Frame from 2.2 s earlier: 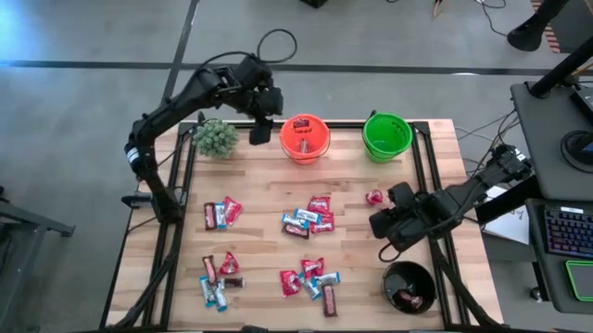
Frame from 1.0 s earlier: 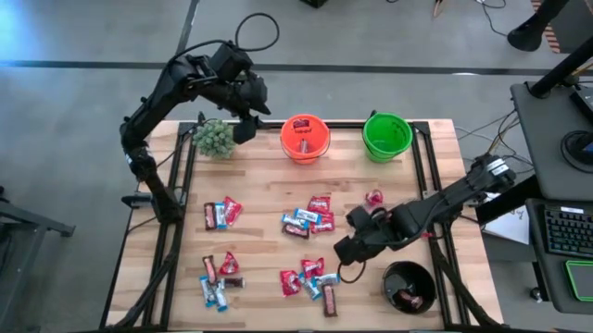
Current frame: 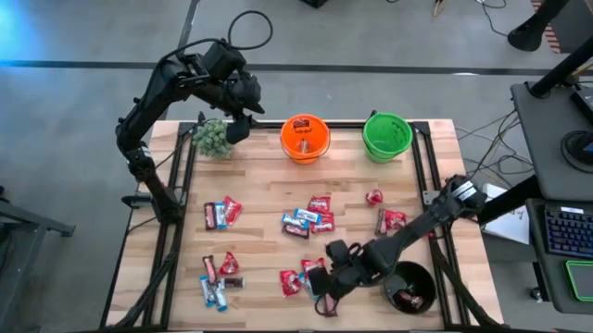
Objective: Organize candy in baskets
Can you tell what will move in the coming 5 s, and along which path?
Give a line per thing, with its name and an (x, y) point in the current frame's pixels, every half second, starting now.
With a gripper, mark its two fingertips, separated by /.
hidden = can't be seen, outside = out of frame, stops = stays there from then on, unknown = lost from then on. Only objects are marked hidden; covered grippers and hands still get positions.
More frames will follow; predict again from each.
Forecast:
robot's right gripper: (320, 281)/(332, 277) (323, 289)/(336, 287) (320, 294)/(333, 293) (325, 299)/(338, 298) (325, 299)/(338, 297) (322, 302)/(334, 300) (327, 302)/(328, 302) (331, 303)/(331, 303) (349, 295)/(349, 295) (381, 291)/(381, 291) (405, 290)/(405, 290)

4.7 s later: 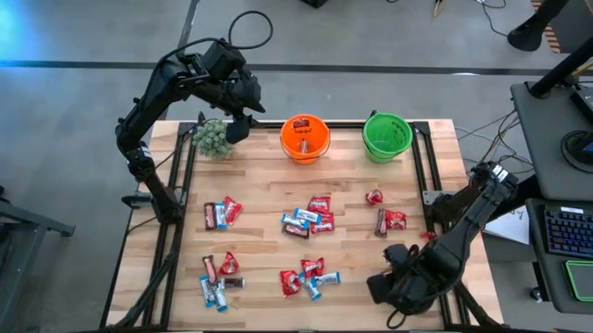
robot's right gripper: (393, 290)/(393, 289) (405, 289)/(407, 289) (408, 289)/(410, 289) (410, 291)/(412, 290) (411, 291)/(413, 290) (417, 291)/(419, 290) (417, 292)/(419, 291) (418, 288)/(420, 287) (421, 293)/(422, 292) (417, 288)/(418, 287) (421, 280)/(422, 279)

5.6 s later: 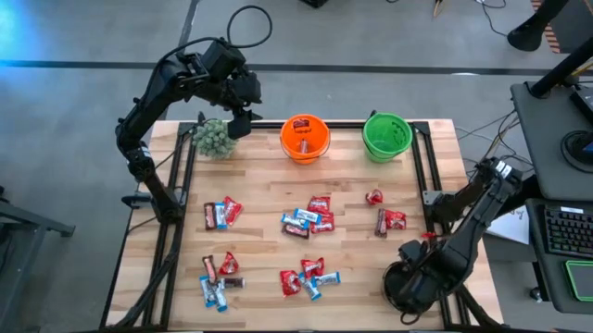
robot's right gripper: (417, 285)/(418, 285) (407, 289)/(409, 289) (414, 289)/(416, 288) (420, 294)/(422, 293) (421, 289)/(422, 288) (409, 282)/(411, 281) (411, 279)/(413, 278) (413, 278)/(415, 277) (406, 279)/(408, 279) stops

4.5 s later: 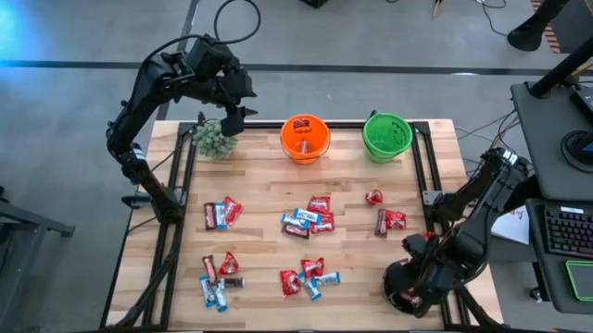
robot's left gripper: (256, 97)/(257, 112) (255, 97)/(256, 111) (255, 97)/(256, 111) (255, 97)/(256, 111) (254, 96)/(256, 111) (249, 91)/(250, 106) (250, 91)/(252, 106) (254, 95)/(258, 108) (252, 115)/(256, 129) (270, 143)/(271, 158) (287, 169)/(284, 185)
robot's right gripper: (407, 281)/(408, 280) (409, 283)/(411, 283) (409, 284)/(411, 283) (409, 284)/(411, 283) (416, 289)/(417, 288) (416, 293)/(423, 289) (415, 281)/(422, 276) (415, 254)/(421, 248) (407, 231)/(413, 225) (403, 224)/(409, 218) (401, 222)/(407, 216)

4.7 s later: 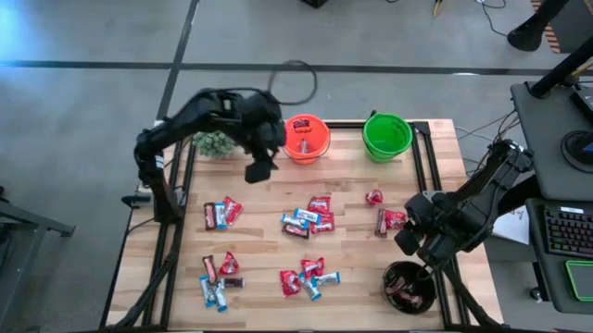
brown candy bar: (296, 230) (296, 230) (296, 230) (296, 230) (296, 230) (296, 230) hidden hidden (297, 228) (307, 213) (318, 199)
robot's left gripper: (279, 155)/(278, 170) (288, 175)/(285, 190) (280, 204)/(276, 217) (290, 216)/(286, 229) (295, 225)/(292, 238) (300, 225)/(297, 238) (296, 227)/(294, 240) (293, 229)/(292, 235) (292, 234)/(292, 235) (305, 217)/(305, 218) (312, 195)/(311, 196)
robot's right gripper: (402, 223)/(408, 216) (401, 222)/(407, 216) (401, 221)/(407, 215) (401, 221)/(407, 215) (401, 221)/(407, 215) (401, 221)/(406, 216) (401, 222)/(406, 216) (401, 222)/(406, 216) (401, 222)/(406, 216) (396, 217)/(402, 211) (380, 210)/(387, 203)

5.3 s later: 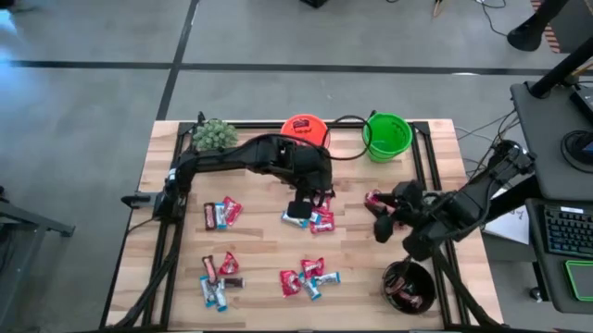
brown candy bar: (324, 191) (331, 185) (337, 178) (342, 173) (342, 171) (342, 169) (342, 170) (342, 171) (347, 180) (356, 195) (363, 207)
robot's left gripper: (319, 190)/(319, 191) (329, 184)/(329, 185) (336, 177)/(336, 178) (341, 173)/(341, 174) (342, 172)/(342, 173) (341, 171)/(341, 173) (341, 169)/(341, 175) (338, 168)/(337, 180) (334, 159)/(333, 175) (326, 159)/(325, 175) (314, 159)/(313, 175)
robot's right gripper: (365, 202)/(372, 195) (347, 191)/(354, 185) (344, 183)/(351, 177) (342, 175)/(349, 170) (343, 171)/(346, 169) (344, 171)/(344, 170) (344, 171)/(344, 170) (345, 171)/(345, 171) (345, 177)/(345, 177) (349, 189)/(350, 189) (367, 216)/(368, 215)

